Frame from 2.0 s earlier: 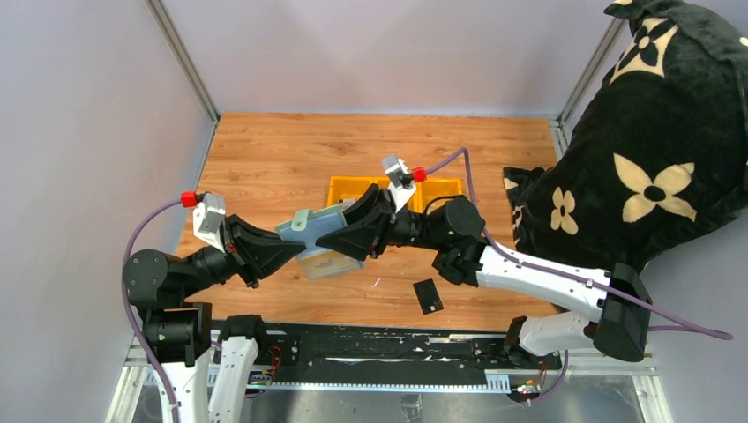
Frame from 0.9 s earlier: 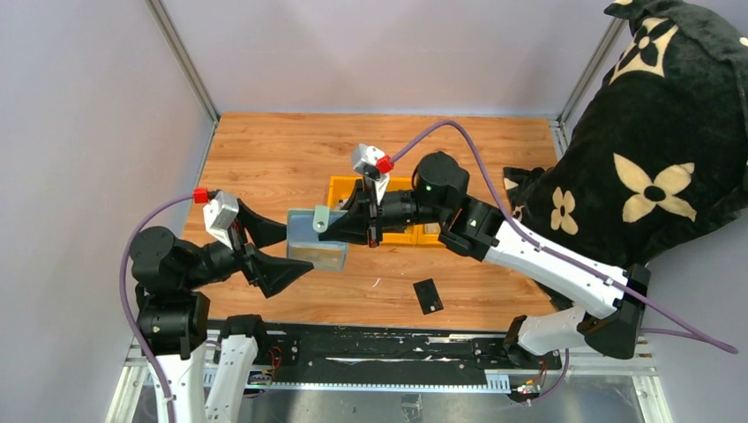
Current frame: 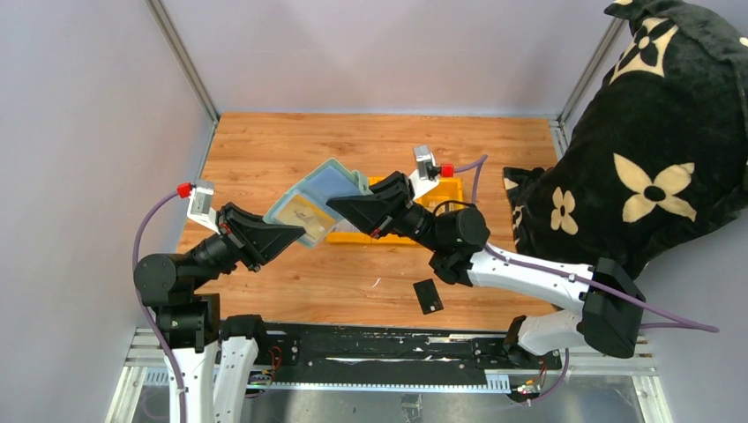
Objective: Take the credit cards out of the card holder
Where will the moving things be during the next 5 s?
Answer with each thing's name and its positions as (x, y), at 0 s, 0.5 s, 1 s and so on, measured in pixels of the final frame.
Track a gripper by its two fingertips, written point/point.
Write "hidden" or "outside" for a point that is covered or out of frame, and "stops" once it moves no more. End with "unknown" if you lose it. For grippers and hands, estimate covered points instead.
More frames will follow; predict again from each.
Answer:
pale green card holder: (317, 202) (316, 208) (318, 215) (314, 207) (310, 204) (308, 198) (307, 196) (314, 211) (319, 222) (316, 225) (310, 228)
gold credit card: (305, 217) (304, 220) (305, 228) (299, 217) (294, 213) (294, 204) (296, 199) (303, 213) (309, 225) (305, 227) (303, 230)
robot's left gripper: (302, 225)/(302, 225) (300, 225)/(301, 226) (301, 236)/(302, 237) (297, 228)/(306, 245) (301, 221)/(306, 238) (302, 225)/(303, 228) (296, 210)/(298, 210) (306, 228)/(307, 229) (307, 233)/(308, 235) (307, 236)/(308, 238) (311, 248)/(312, 258)
robot's right gripper: (328, 201)/(328, 198) (329, 214)/(329, 208) (339, 220)/(340, 210) (336, 210)/(336, 210) (332, 211)/(332, 211) (335, 213)/(335, 212) (368, 180)/(373, 178) (340, 201)/(341, 198) (327, 231)/(326, 228) (317, 235)/(317, 234) (313, 237)/(313, 237)

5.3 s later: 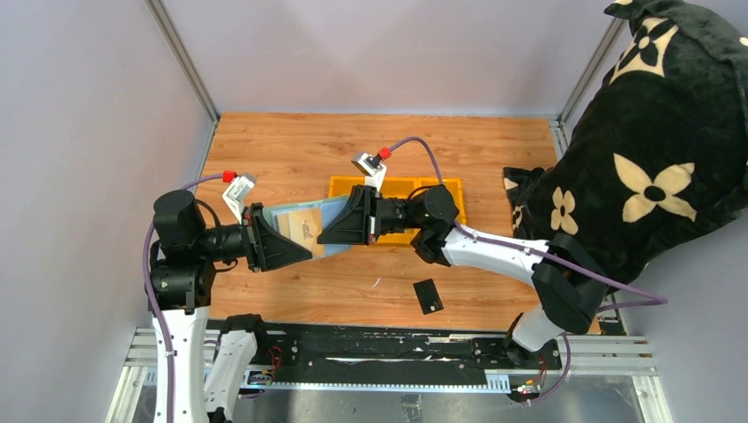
gold credit card: (305, 231) (313, 235) (315, 234) (322, 234) (368, 206) (406, 194) (429, 209) (437, 215) stops
robot's right gripper: (317, 240)/(317, 240) (326, 246)/(326, 246) (327, 248)/(324, 243) (330, 232)/(330, 232) (371, 204)/(371, 204) (423, 188)/(423, 188) (442, 206)/(442, 206) (440, 210)/(440, 210) (441, 211)/(450, 212) (387, 170)/(401, 164) (349, 226)/(342, 208)

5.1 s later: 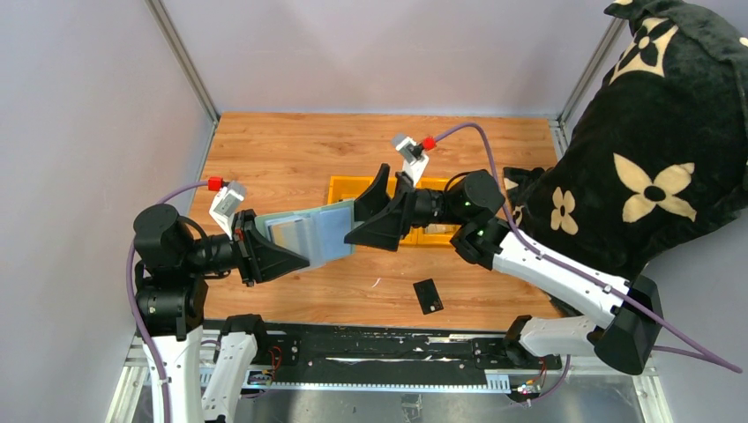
pale green card holder: (307, 236) (310, 237) (315, 237) (322, 239) (326, 242) (327, 240) (325, 234) (325, 236) (325, 233) (323, 230) (325, 237)
robot's right gripper: (344, 236)/(337, 217) (325, 236)/(325, 232) (334, 228)/(334, 228) (340, 229)/(340, 229) (345, 234)/(345, 234) (342, 249)/(343, 225) (320, 253)/(329, 225) (327, 240)/(330, 231) (358, 238)/(370, 205) (334, 233)/(349, 202) (325, 250)/(331, 218)

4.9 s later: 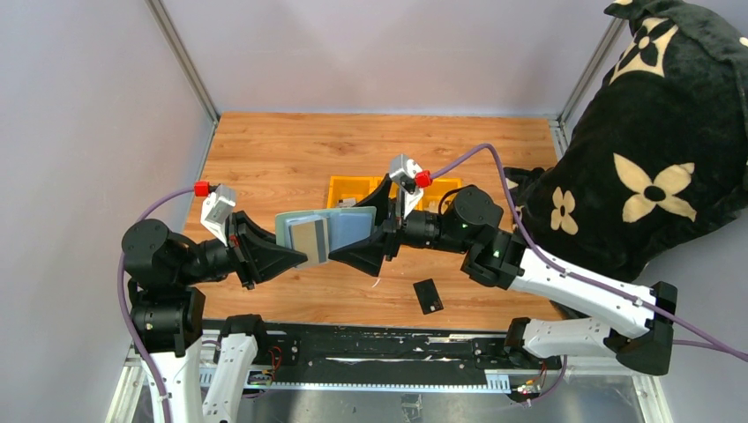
pale green card holder: (325, 236) (325, 240) (326, 243) (329, 243) (333, 243) (330, 245) (322, 249) (316, 247) (306, 233) (304, 242) (322, 265)
black credit card: hidden hidden hidden hidden (313, 249) (308, 250) (300, 252) (295, 252) (283, 241) (286, 247) (302, 267)
robot's left gripper: (306, 253)/(306, 255) (306, 255)/(306, 257) (306, 257)/(307, 265) (306, 262)/(306, 270) (305, 253)/(306, 263) (304, 252)/(306, 258) (305, 254)/(306, 263) (304, 252)/(304, 253) (289, 238)/(290, 240) (289, 248)/(290, 249) (307, 270)/(307, 272)
robot's right gripper: (329, 251)/(335, 217) (320, 238)/(322, 229) (325, 237)/(325, 237) (332, 233)/(333, 232) (333, 235)/(333, 235) (333, 239)/(333, 239) (320, 250)/(320, 249) (322, 256)/(318, 244) (358, 236)/(358, 211) (346, 238)/(351, 210) (337, 257)/(338, 224)

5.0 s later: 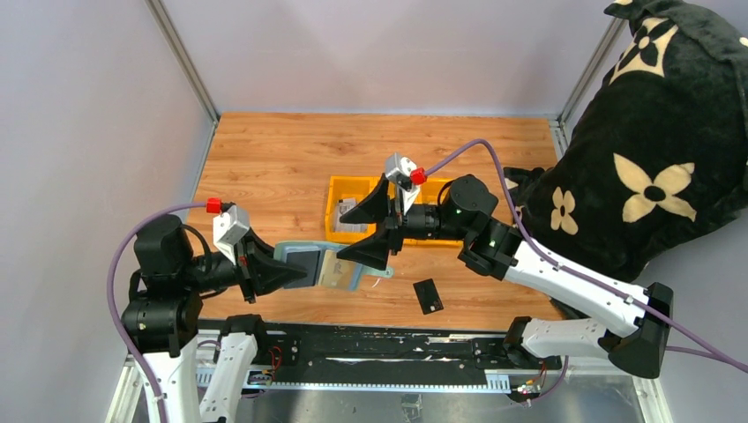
pale green card holder: (321, 265) (323, 263) (323, 266) (319, 250) (315, 244) (311, 242) stops
black credit card: (302, 268) (304, 265) (304, 270) (303, 252) (301, 248) (299, 246) (296, 248) (300, 251) (306, 252) (306, 252) (335, 240)
robot's left gripper: (306, 268)/(307, 270) (309, 267)/(309, 268) (309, 270)/(308, 273) (308, 253)/(308, 255) (306, 247)/(307, 249) (305, 247)/(306, 248) (305, 247)/(307, 253) (307, 253)/(308, 256) stops
robot's right gripper: (337, 254)/(338, 221) (336, 270)/(333, 260) (336, 271)/(333, 263) (364, 224)/(364, 207) (321, 254)/(320, 244) (311, 253)/(311, 247) (306, 247)/(306, 247) (311, 250)/(311, 250) (318, 253)/(318, 253) (314, 249)/(314, 248) (334, 249)/(334, 249)

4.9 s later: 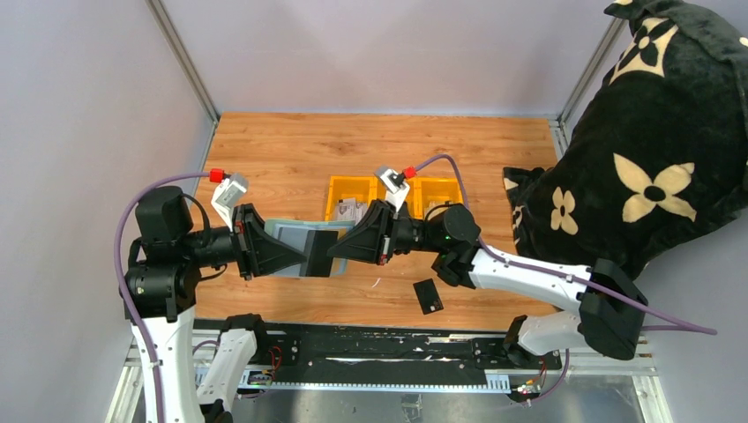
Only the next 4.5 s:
pale green card holder: (307, 249) (303, 237) (300, 236) (301, 240) (301, 241) (299, 233) (296, 222) (296, 218) (299, 220) (300, 222)
black credit card: (319, 254) (376, 205) (397, 199) (398, 208) (395, 210) hidden hidden hidden hidden hidden
robot's left gripper: (306, 254)/(307, 256) (303, 241)/(304, 243) (300, 239)/(302, 241) (300, 243)/(302, 245) (301, 244)/(302, 246) (300, 245)/(301, 247) (297, 228)/(298, 230) (296, 219)/(297, 222) (296, 217)/(297, 220) (292, 222)/(308, 248)
robot's right gripper: (327, 250)/(327, 250) (380, 208)/(380, 208) (404, 193)/(404, 193) (393, 204)/(393, 204) (389, 210)/(392, 210) (378, 192)/(397, 190) (353, 241)/(353, 227) (335, 242)/(328, 226) (328, 215)/(328, 215) (336, 225)/(336, 225)

